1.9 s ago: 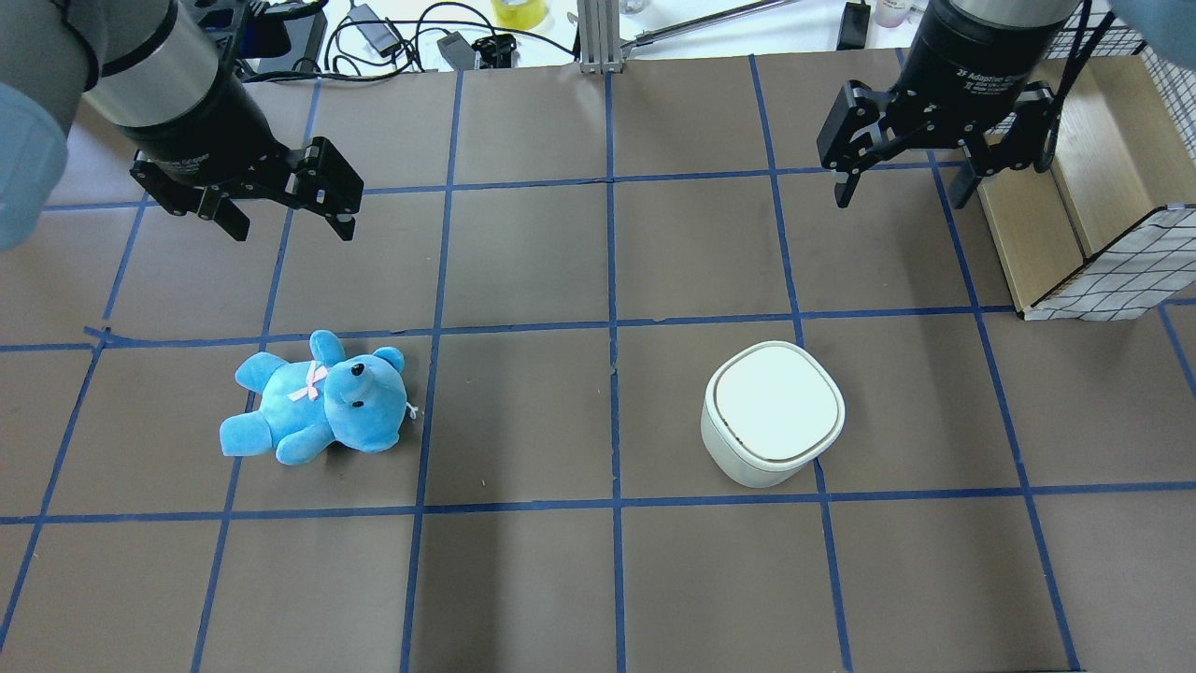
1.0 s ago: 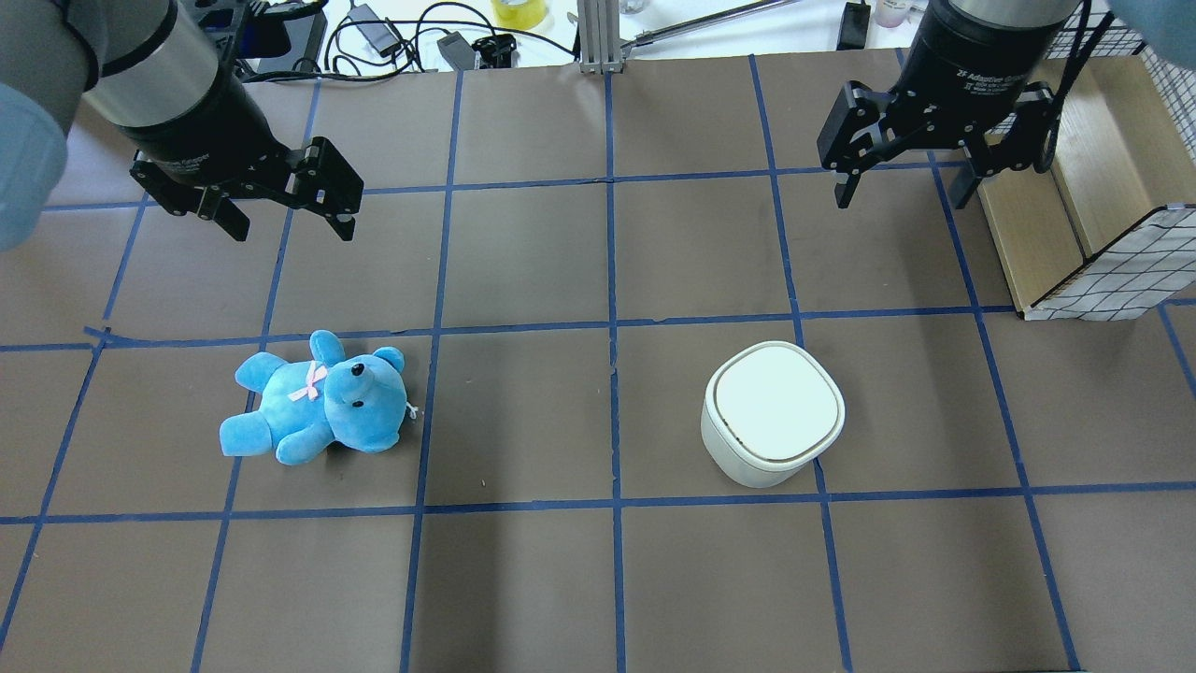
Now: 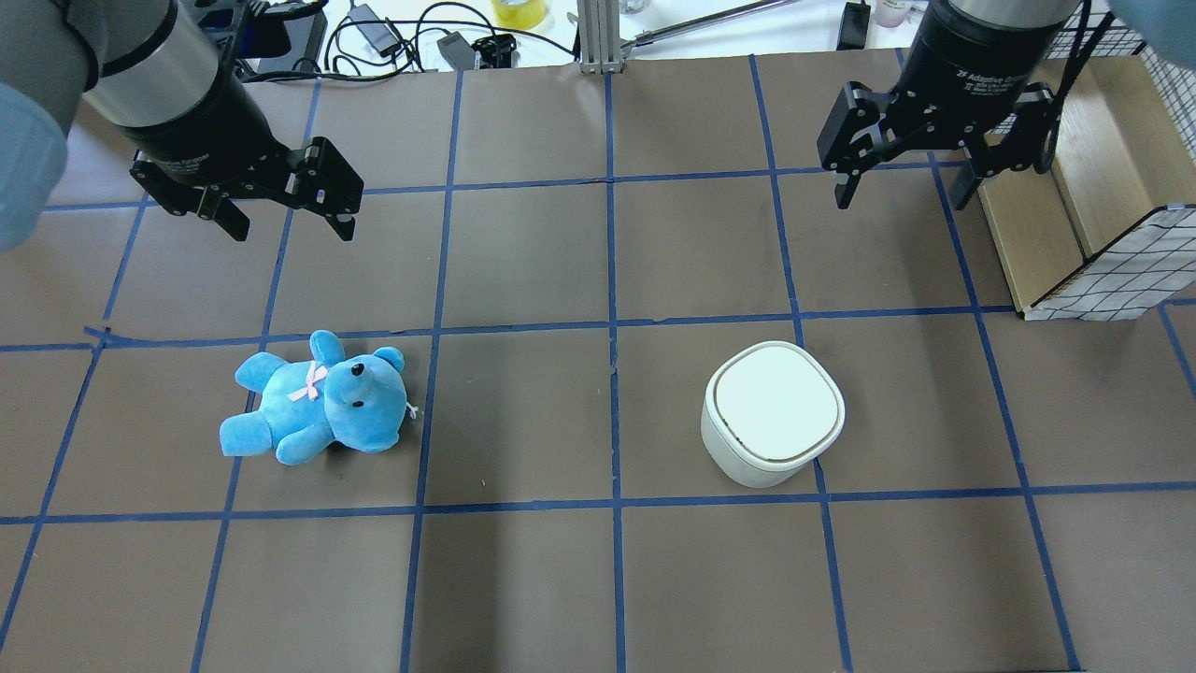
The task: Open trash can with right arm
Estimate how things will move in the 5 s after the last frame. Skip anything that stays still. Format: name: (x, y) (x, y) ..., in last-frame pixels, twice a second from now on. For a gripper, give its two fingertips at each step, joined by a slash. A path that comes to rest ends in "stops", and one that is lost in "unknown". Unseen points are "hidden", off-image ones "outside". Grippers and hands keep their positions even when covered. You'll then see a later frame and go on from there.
robot's right gripper: (845, 200)/(952, 202) (844, 200)/(951, 201) (844, 199)/(951, 201) (846, 200)/(953, 201) (846, 200)/(952, 201) (801, 210)/(890, 220) (734, 291)/(753, 294) (759, 348)/(759, 349) (819, 366)/(819, 366) (814, 392)/(814, 393) (809, 406)/(809, 406)

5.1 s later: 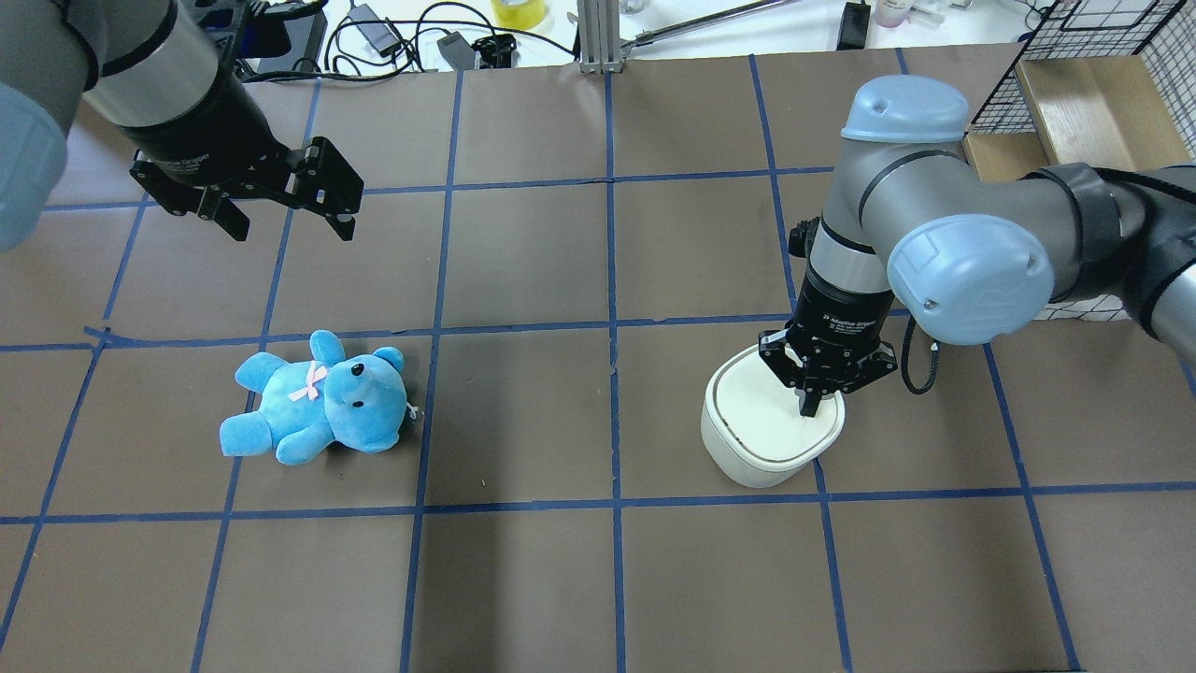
robot's right gripper: (808, 408)/(809, 408) (802, 404)/(802, 404) (783, 367)/(783, 367) (801, 276)/(801, 276) (841, 234)/(854, 235) (868, 197)/(915, 194) (881, 172)/(966, 161) (857, 155)/(957, 144) (841, 160)/(939, 151) (841, 174)/(941, 163) (831, 184)/(931, 172)

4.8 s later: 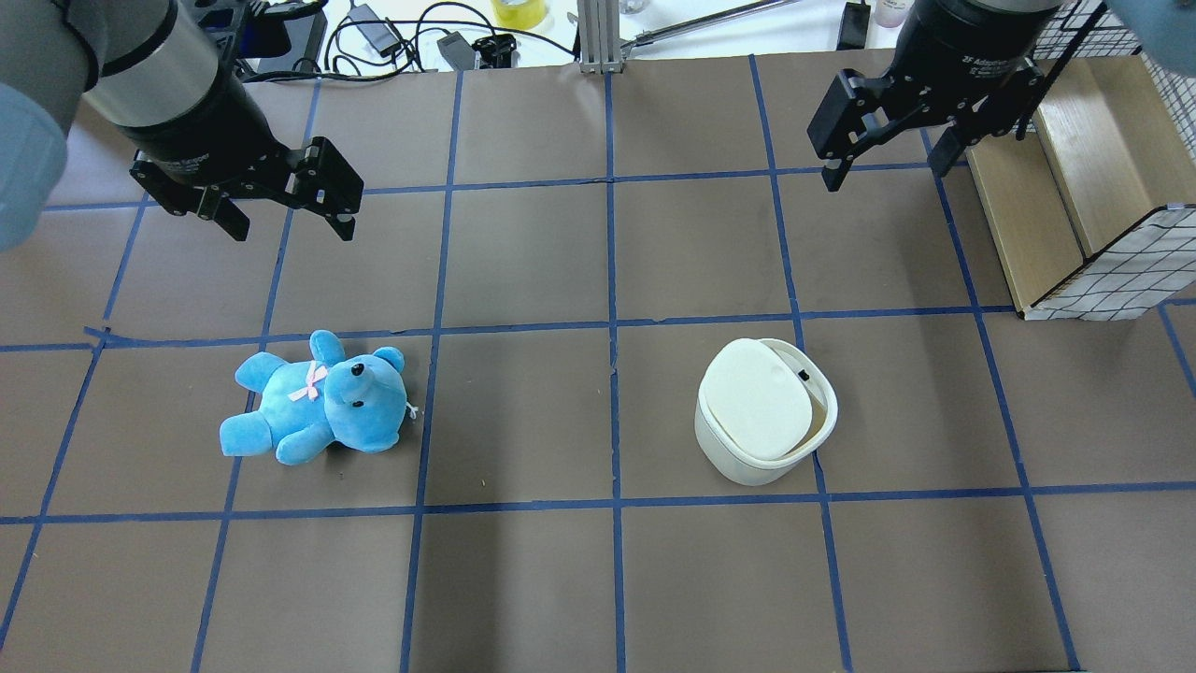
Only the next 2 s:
robot's right gripper: (833, 181)/(933, 169) (844, 200)/(945, 186) (853, 216)/(958, 205) stops

